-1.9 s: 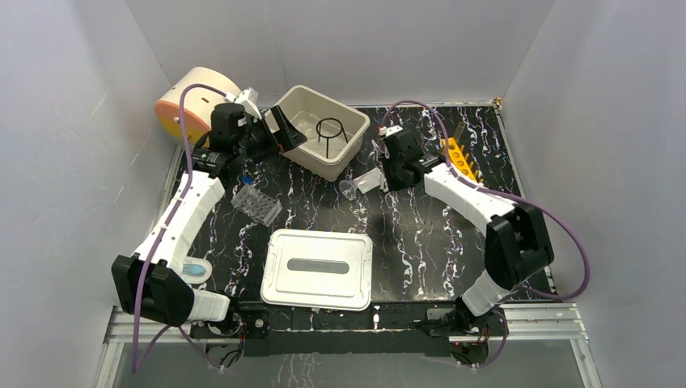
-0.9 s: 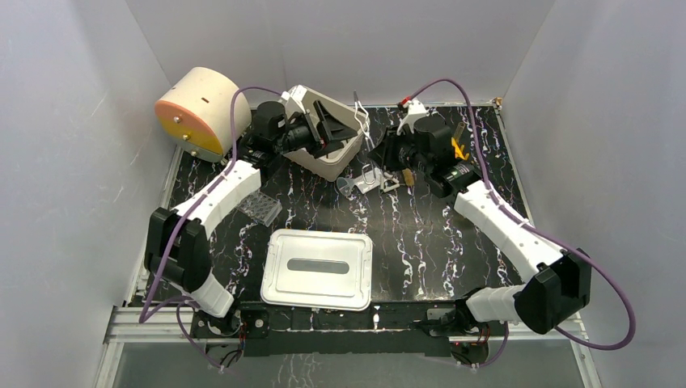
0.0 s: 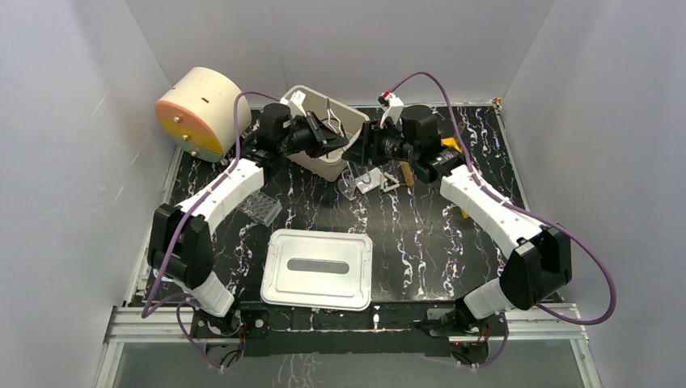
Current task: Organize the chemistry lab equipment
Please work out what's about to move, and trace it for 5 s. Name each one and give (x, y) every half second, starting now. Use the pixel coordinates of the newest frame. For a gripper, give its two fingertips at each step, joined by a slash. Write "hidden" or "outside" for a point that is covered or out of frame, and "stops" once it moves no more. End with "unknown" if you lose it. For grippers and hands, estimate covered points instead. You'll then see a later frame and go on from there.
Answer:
metal crucible tongs: (340, 135) (311, 133) (314, 142) (311, 143) stops
robot's left gripper: (347, 142)/(348, 141) (303, 119)/(304, 118) (303, 131)/(304, 130) (304, 135)/(306, 134) (304, 137)/(305, 136) (299, 132)/(304, 126) (292, 122)/(300, 114) (269, 135)/(299, 121) (300, 175)/(324, 163) (316, 184)/(338, 173) (313, 183)/(336, 172)
robot's right gripper: (343, 154)/(356, 151) (353, 148)/(369, 145) (363, 152)/(380, 148) (365, 157)/(382, 153) (365, 157)/(382, 153) (364, 157)/(383, 152) (366, 163)/(385, 158) (366, 178)/(386, 175) (372, 190)/(389, 192) (386, 182)/(396, 181) (389, 181)/(398, 178)

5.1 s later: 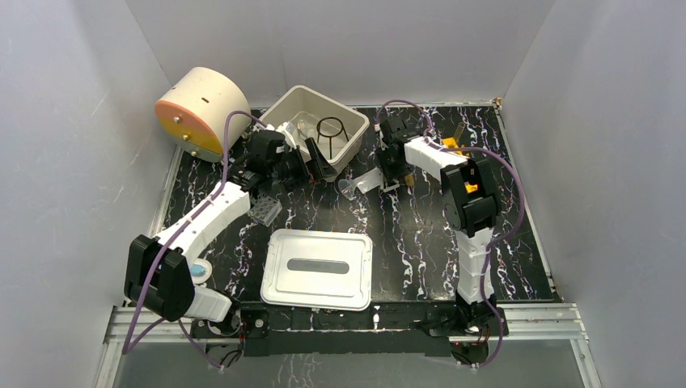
white clay triangle: (389, 182) (387, 183) (384, 160) (370, 156) (363, 156) (346, 148) (301, 125) (293, 128) (292, 129) stops
robot's left gripper: (313, 182)/(336, 172) (313, 177)/(338, 168) (318, 174)/(342, 165) (347, 161)/(359, 153) (360, 167)/(362, 165) (348, 157)/(350, 156) (291, 121)/(293, 120) (292, 131)/(294, 130) (292, 128)/(294, 126) (292, 130)/(296, 127) (285, 125)/(293, 121)
robot's right gripper: (388, 181)/(397, 178) (391, 180)/(393, 180) (391, 155)/(393, 155) (373, 153)/(374, 153) (365, 158)/(366, 158) (362, 155)/(378, 150) (374, 151)/(392, 148) (377, 157)/(395, 156) (381, 163)/(400, 163) stops

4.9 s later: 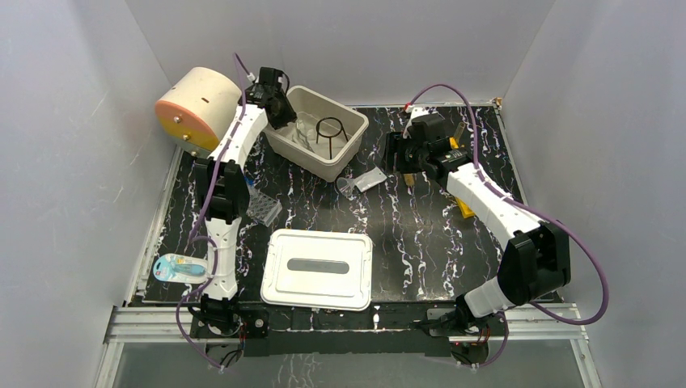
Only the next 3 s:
tan-bristled test tube brush: (411, 188) (411, 188) (411, 188) (411, 186) (407, 181) (385, 150) (366, 122)
robot's left gripper: (286, 125)/(293, 121) (284, 119)/(301, 112) (270, 123)/(299, 115) (278, 126)/(305, 119) (285, 128)/(310, 119) (322, 128)/(338, 124) (354, 145)/(365, 140)
robot's right gripper: (381, 164)/(401, 163) (393, 175)/(414, 175) (413, 203)/(428, 203) (415, 198)/(416, 198) (411, 186)/(411, 186) (380, 152)/(380, 152) (364, 146)/(364, 146)

